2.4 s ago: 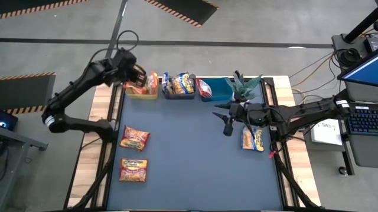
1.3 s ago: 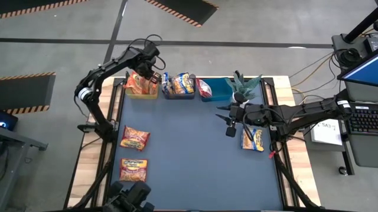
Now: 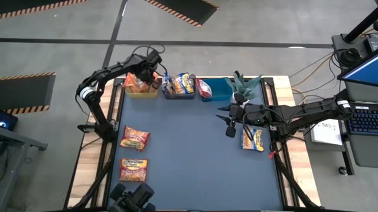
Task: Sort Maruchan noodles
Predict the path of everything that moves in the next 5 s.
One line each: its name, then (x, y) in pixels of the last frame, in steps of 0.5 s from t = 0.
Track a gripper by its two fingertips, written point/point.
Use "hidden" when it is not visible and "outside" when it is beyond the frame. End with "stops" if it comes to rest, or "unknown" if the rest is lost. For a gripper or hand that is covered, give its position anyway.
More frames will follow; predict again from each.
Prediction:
robot's left gripper: (146, 80)/(148, 82) (145, 76)/(147, 78) (143, 72)/(149, 76) (146, 74)/(148, 76) (146, 71)/(150, 74) (154, 73)/(159, 78) (171, 108)/(172, 115) (172, 116)/(174, 123) (173, 116)/(175, 123) (174, 116)/(175, 123) (175, 114)/(177, 120)
robot's right gripper: (216, 114)/(217, 109) (215, 115)/(217, 109) (215, 115)/(217, 109) (216, 115)/(217, 109) (216, 115)/(217, 109) (216, 115)/(217, 110) (218, 117)/(219, 113) (217, 126)/(218, 122) (214, 129)/(215, 125) (214, 131)/(215, 127) (214, 137)/(215, 133)

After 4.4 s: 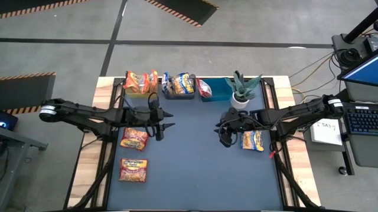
blue Maruchan noodle packet: (252, 139) (252, 139) (252, 139) (252, 139) (245, 138) (210, 135) (192, 130) stops
robot's left gripper: (174, 116)/(175, 123) (175, 114)/(176, 121) (177, 114)/(178, 121) (178, 115)/(179, 121) (178, 114)/(180, 121) (179, 113)/(180, 120) (180, 128)/(180, 134) (184, 133)/(185, 139) stops
robot's right gripper: (214, 131)/(215, 127) (213, 133)/(215, 129) (245, 135)/(248, 132) (250, 137)/(254, 135) (247, 139)/(250, 136) (197, 134)/(198, 130) (202, 135)/(203, 133) (210, 129)/(212, 127) (204, 124)/(210, 120) (196, 127)/(201, 124) (194, 127)/(198, 124)

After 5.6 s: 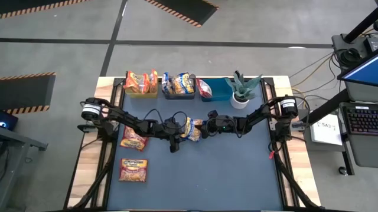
robot's left gripper: (184, 134)/(185, 140) (182, 132)/(183, 138) (177, 115)/(178, 122) (153, 87)/(158, 93) (170, 113)/(170, 121) (180, 116)/(180, 121) (185, 119)/(185, 122) (194, 116)/(194, 119) (190, 126)/(190, 129) (181, 131)/(180, 133) (183, 133)/(182, 135)
robot's right gripper: (195, 126)/(197, 124) (195, 126)/(197, 123) (194, 122)/(196, 119) (187, 107)/(189, 104) (195, 111)/(195, 110) (199, 121)/(199, 121) (195, 128)/(195, 128) (208, 122)/(208, 122) (208, 124)/(208, 124) (202, 130)/(203, 130) (201, 135)/(206, 130)

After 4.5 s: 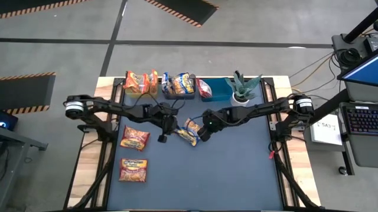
blue Maruchan noodle packet: (190, 132) (191, 131) (191, 130) (191, 130) (190, 130) (189, 130) (187, 124) (184, 115) (179, 95) (174, 78) (173, 78)
robot's left gripper: (181, 131)/(180, 133) (183, 133)/(182, 135) (182, 132)/(181, 135) (182, 132)/(181, 135) (183, 132)/(182, 134) (183, 132)/(182, 134) (181, 129)/(180, 132) (174, 119)/(174, 122) (164, 101)/(165, 104) (153, 98)/(153, 101) (147, 97)/(148, 100)
robot's right gripper: (202, 130)/(203, 130) (201, 135)/(206, 130) (198, 136)/(204, 130) (197, 130)/(203, 127) (191, 132)/(195, 129) (190, 131)/(193, 129) (190, 131)/(192, 129) (185, 117)/(187, 114) (180, 88)/(184, 85) (173, 84)/(177, 82) (171, 82)/(175, 80)

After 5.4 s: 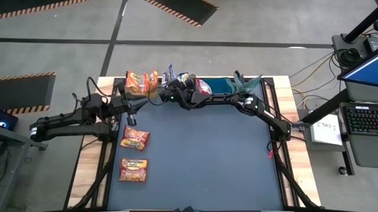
robot's left gripper: (147, 97)/(148, 100) (147, 97)/(148, 100) (147, 97)/(148, 100) (147, 97)/(148, 100) (148, 97)/(149, 100) (155, 96)/(156, 99) (166, 91)/(168, 93) (174, 85)/(178, 88) (179, 83)/(184, 90) (174, 83)/(181, 88) (172, 82)/(178, 86)
robot's right gripper: (169, 84)/(174, 81) (167, 81)/(174, 77) (170, 76)/(173, 74) (170, 75)/(170, 75) (170, 75)/(170, 75) (181, 95)/(181, 95) (203, 106)/(203, 106) (213, 103)/(213, 103) stops

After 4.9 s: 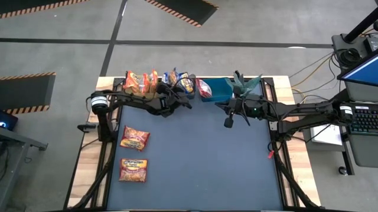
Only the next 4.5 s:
robot's left gripper: (172, 82)/(179, 87) (174, 83)/(175, 84) (171, 81)/(171, 81) (169, 83)/(169, 83) (168, 84)/(168, 84) (164, 84)/(168, 85) (166, 120)/(167, 124) (142, 130)/(147, 133) (140, 133)/(145, 139) (148, 134)/(149, 135)

